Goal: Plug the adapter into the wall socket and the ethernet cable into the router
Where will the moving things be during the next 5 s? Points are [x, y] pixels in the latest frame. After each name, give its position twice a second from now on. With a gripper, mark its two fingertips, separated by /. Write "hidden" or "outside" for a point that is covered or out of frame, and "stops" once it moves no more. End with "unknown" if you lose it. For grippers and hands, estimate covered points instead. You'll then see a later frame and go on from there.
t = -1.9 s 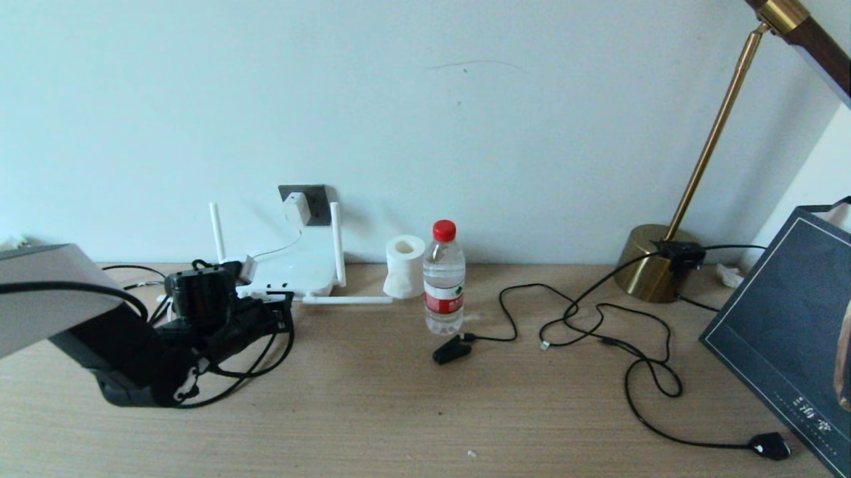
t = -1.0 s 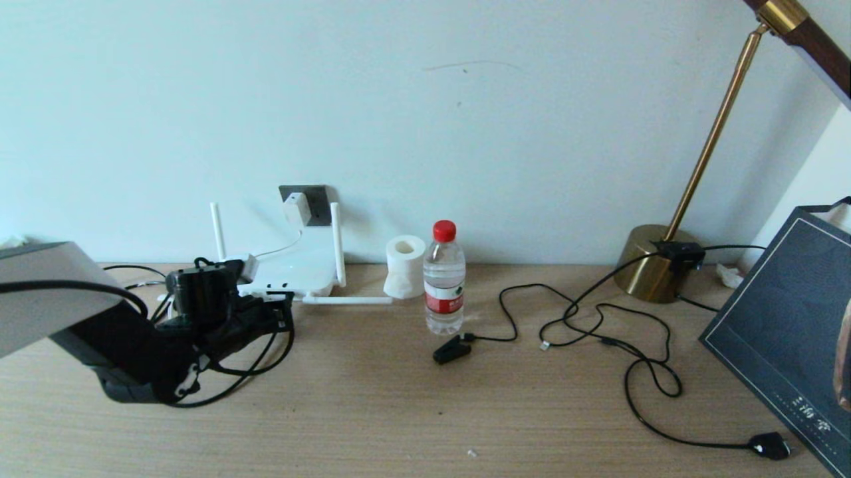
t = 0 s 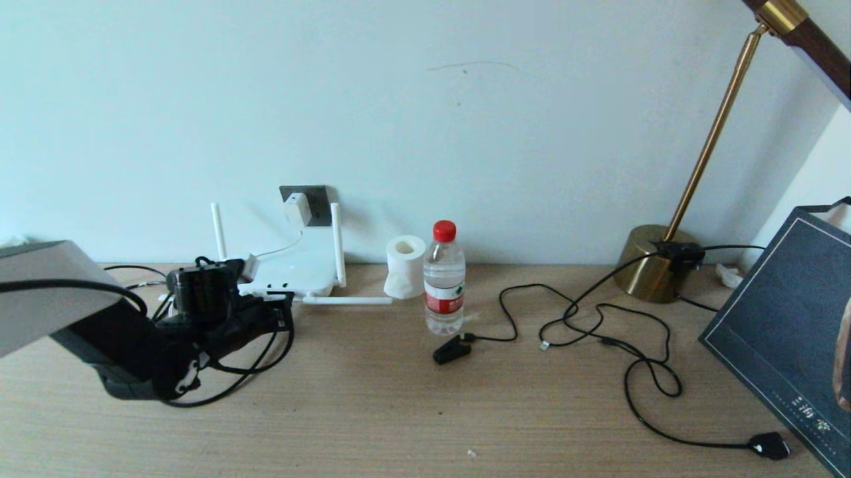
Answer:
robot's left gripper: [281, 303]/[283, 303] [283, 302]/[285, 302] [283, 301]/[285, 301] [283, 301]/[285, 301] [281, 301]/[285, 301] [267, 303]/[298, 302] [261, 305]/[303, 304] [257, 310]/[303, 308] [247, 295]/[298, 293] [224, 277]/[283, 276] [179, 248]/[214, 248]

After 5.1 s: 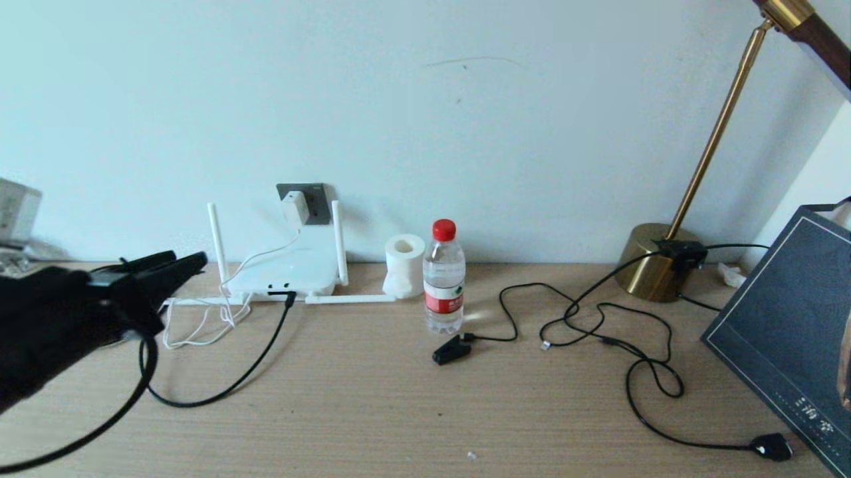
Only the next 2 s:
robot's left gripper: [169, 253]/[196, 254] outside outside outside outside

